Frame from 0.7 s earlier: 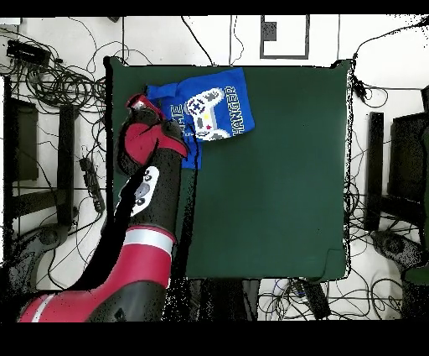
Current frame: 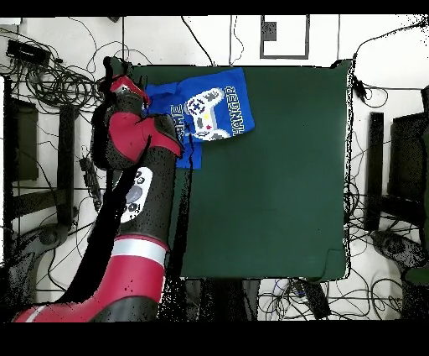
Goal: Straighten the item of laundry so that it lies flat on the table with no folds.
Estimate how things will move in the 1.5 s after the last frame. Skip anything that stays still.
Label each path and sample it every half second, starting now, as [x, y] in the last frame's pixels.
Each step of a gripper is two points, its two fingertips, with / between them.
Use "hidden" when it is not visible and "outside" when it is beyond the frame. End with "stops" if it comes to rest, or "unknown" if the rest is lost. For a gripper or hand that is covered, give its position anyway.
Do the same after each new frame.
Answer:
gripper: [131, 64]/[142, 74] [122, 60]/[133, 71] [150, 75]/[159, 88] [164, 81]/[173, 94]

